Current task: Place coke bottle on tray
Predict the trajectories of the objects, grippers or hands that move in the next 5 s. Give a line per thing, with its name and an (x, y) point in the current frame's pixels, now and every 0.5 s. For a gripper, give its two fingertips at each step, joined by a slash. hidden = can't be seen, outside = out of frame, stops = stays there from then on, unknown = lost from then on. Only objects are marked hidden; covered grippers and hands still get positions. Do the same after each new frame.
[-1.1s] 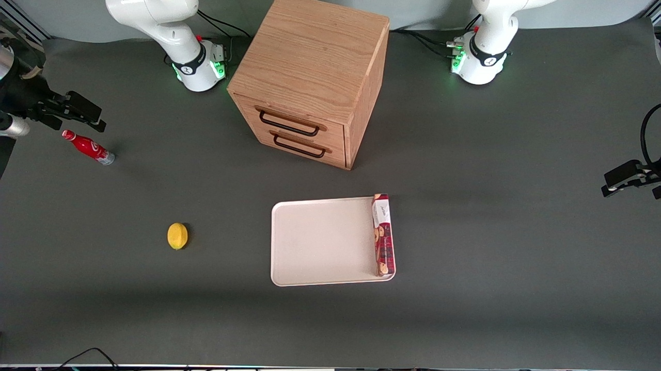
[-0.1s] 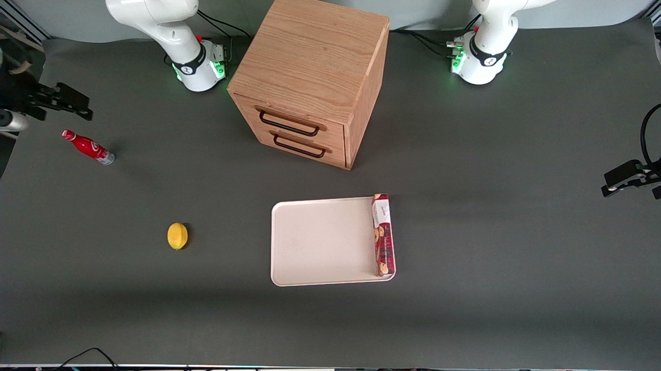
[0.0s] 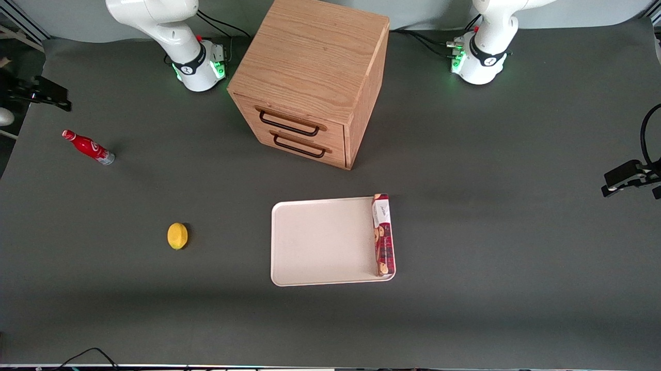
red coke bottle: (90, 148) (90, 148) (90, 148) (90, 148) (89, 149) (80, 150) (77, 144) (161, 167) (243, 201) (282, 222) (283, 224)
left gripper: (70, 110)/(67, 95) (43, 114)/(42, 102) (62, 134)/(76, 127) (63, 138)/(77, 131) (64, 138)/(73, 133) (55, 140)/(62, 135) (43, 131)/(52, 125) (132, 158)/(140, 151) (227, 198)/(235, 191) (277, 225)/(286, 216) (275, 225)/(288, 215)

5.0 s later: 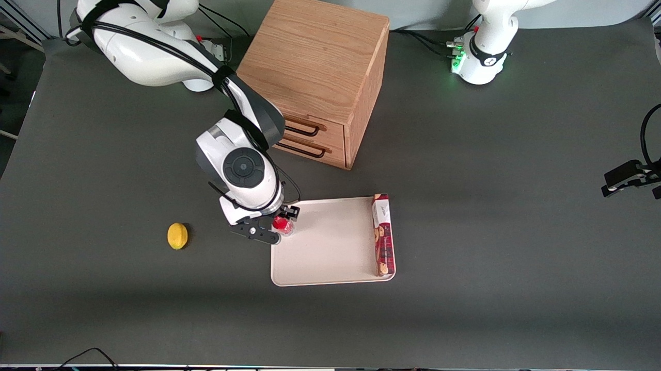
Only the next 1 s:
left gripper: (277, 229)/(290, 218) (242, 170)/(254, 161) (129, 137)/(131, 123)

